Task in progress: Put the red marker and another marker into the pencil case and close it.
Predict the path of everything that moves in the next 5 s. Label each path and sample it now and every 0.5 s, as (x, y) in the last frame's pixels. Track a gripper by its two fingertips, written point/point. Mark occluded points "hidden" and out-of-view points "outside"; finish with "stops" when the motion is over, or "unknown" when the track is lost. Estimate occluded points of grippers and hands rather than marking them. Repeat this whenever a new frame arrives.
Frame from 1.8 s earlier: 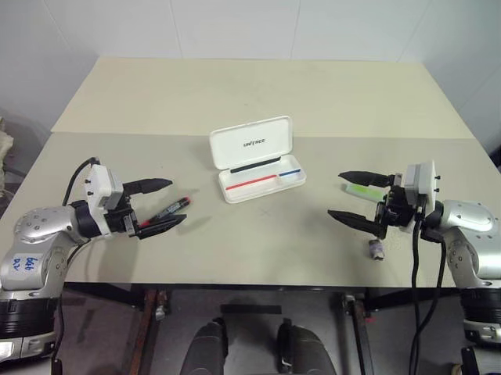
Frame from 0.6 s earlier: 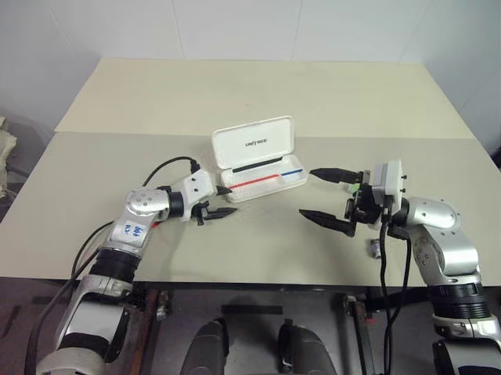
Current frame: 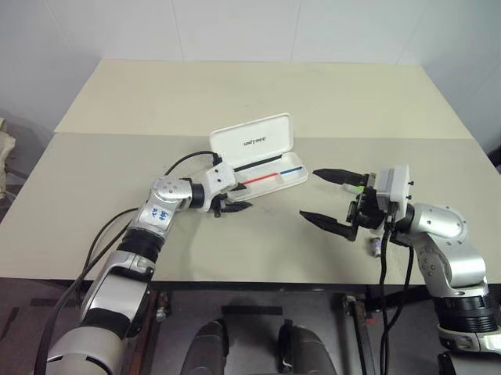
white pencil case: (258, 157) (262, 165) (266, 178) (263, 184) (260, 191) (260, 191) (259, 191) (257, 190) stops
left gripper: (247, 187)/(253, 204) (250, 196)/(255, 207) (251, 213)/(254, 220) (253, 216)/(255, 234) (255, 220)/(256, 248) (204, 213)/(213, 239) (153, 209)/(168, 232) (163, 211)/(175, 227) (174, 213)/(181, 222) (186, 188)/(192, 198) (247, 187)/(250, 198)
right gripper: (312, 172)/(299, 212) (324, 176)/(313, 216) (332, 180)/(324, 219) (324, 180)/(317, 220) (317, 181)/(310, 220) (309, 182)/(304, 221) (305, 182)/(300, 220) (305, 183)/(299, 222) (305, 184)/(299, 223) (305, 184)/(299, 223) (315, 182)/(303, 217)

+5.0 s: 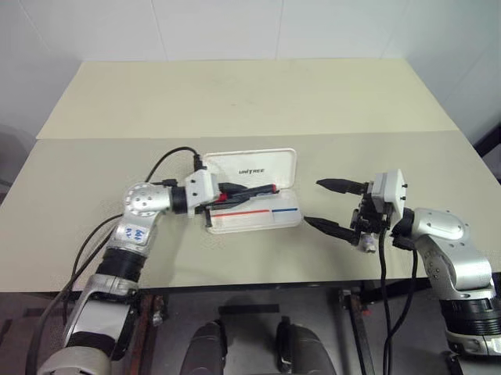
white pencil case: (254, 191) (254, 191) (254, 195) (251, 197) (248, 197) (241, 198) (237, 198) stops
left gripper: (247, 187)/(250, 198) (257, 191)/(258, 202) (261, 182)/(263, 212) (247, 176)/(249, 216) (219, 174)/(223, 215) (202, 176)/(206, 219) (204, 177)/(209, 219) (202, 180)/(207, 221) (189, 186)/(198, 225) (180, 188)/(191, 227) (177, 187)/(189, 226)
right gripper: (315, 182)/(303, 217) (338, 190)/(321, 224) (335, 182)/(320, 218) (341, 179)/(327, 211) (351, 179)/(337, 205) (351, 177)/(337, 197) (339, 172)/(330, 187) (308, 180)/(304, 195) (259, 204)/(261, 220) (237, 215)/(241, 230) (224, 206)/(232, 233)

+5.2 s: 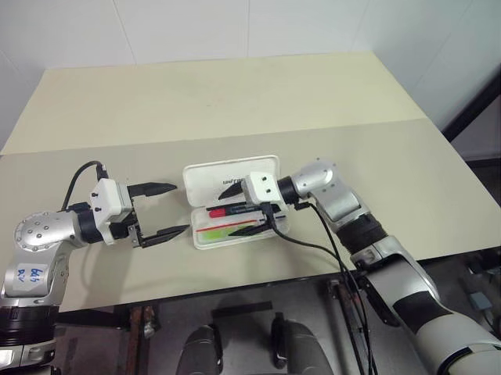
left gripper: (177, 187)/(189, 226) (196, 187)/(205, 226) (214, 188)/(221, 226) (220, 188)/(227, 226) (216, 187)/(224, 226) (212, 186)/(222, 225) (210, 186)/(220, 224) (204, 186)/(215, 224) (203, 184)/(214, 223) (188, 192)/(193, 210) (171, 179)/(172, 182)
right gripper: (218, 198)/(228, 234) (274, 197)/(268, 226) (348, 216)/(325, 231) (367, 227)/(342, 233) (345, 211)/(332, 219) (320, 197)/(314, 206) (287, 213)/(285, 224) (277, 214)/(276, 224) (268, 187)/(271, 223) (316, 177)/(311, 214) (331, 173)/(324, 209)

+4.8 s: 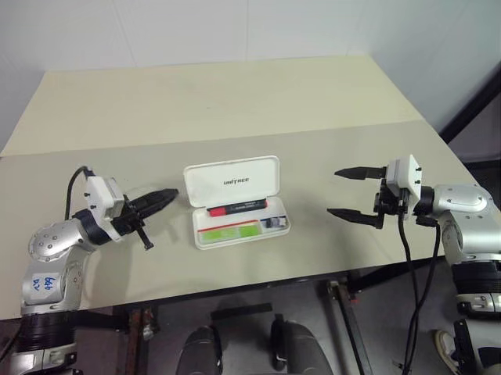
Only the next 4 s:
white pencil case: (236, 202) (239, 202) (237, 205) (249, 216) (255, 221) stops
left gripper: (178, 190)/(177, 194) (161, 162)/(164, 165) (199, 163)/(201, 166) (230, 199)/(231, 202) (249, 217)/(249, 220) (253, 221)/(253, 224) (251, 222)/(251, 225) (238, 196)/(239, 200) (217, 179)/(221, 187)
right gripper: (333, 173)/(326, 209) (326, 173)/(319, 209) (325, 172)/(316, 208) (325, 172)/(316, 208) (323, 177)/(312, 213) (321, 180)/(308, 216) stops

